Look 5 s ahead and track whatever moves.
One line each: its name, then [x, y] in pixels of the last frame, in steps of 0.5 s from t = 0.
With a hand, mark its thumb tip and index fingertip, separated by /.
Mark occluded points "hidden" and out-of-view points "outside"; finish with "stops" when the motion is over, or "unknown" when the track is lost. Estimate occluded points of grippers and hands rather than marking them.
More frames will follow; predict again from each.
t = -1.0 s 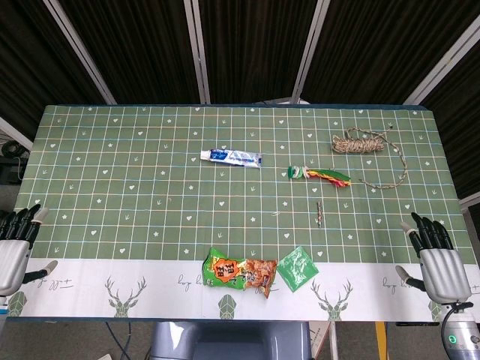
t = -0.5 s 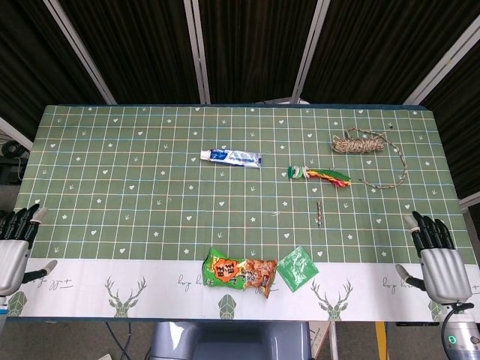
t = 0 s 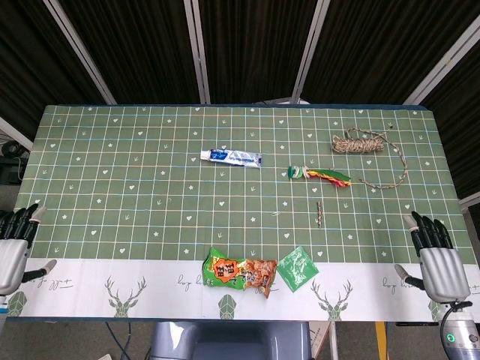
right robot hand: [396, 265]/[405, 215] [373, 242]/[375, 192] [354, 229]/[357, 181] [341, 226]/[346, 182] [336, 226]/[341, 182] [330, 225]/[336, 183] [323, 223]/[332, 181] [318, 222]/[327, 181] [310, 221]/[319, 179] [305, 220]/[313, 178] [303, 219]/[309, 181]

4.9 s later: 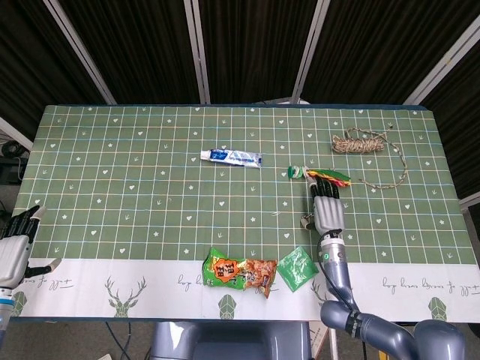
small metal drill bit: [315, 214] [315, 214] [315, 214] [315, 214] [315, 214] [315, 214] [313, 214] [312, 213] [311, 204] [306, 190] [294, 192]
right robot hand: [302, 219]/[309, 177] [307, 222]/[307, 207] [305, 220]/[305, 210] [304, 220]/[303, 211] [304, 218]/[304, 212] [305, 218]/[305, 213] [304, 219]/[304, 214] [302, 215]/[302, 210] [305, 204]/[305, 200] [305, 191]/[305, 187] [292, 193]/[293, 189]

